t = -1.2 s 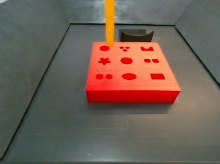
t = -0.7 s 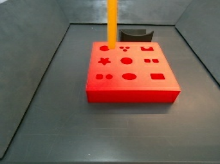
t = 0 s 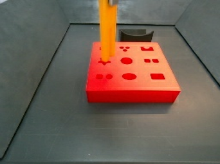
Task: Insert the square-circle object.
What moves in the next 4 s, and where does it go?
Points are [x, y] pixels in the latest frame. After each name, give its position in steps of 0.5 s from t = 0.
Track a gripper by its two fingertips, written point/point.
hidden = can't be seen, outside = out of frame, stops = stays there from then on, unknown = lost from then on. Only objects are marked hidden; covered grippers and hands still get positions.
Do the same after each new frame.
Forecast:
orange two-pronged square-circle peg: [108, 26] [107, 31] [106, 36] [107, 41] [105, 46] [102, 48] [100, 49] [100, 58] [99, 69]
gripper: [116, 4]/[101, 1] [111, 23]/[102, 18] [106, 27]/[104, 20] [107, 31]/[109, 24] [100, 35]/[102, 28] [102, 37]/[104, 30] [97, 39]/[99, 32] [98, 48]/[99, 40] [98, 60]/[100, 51]

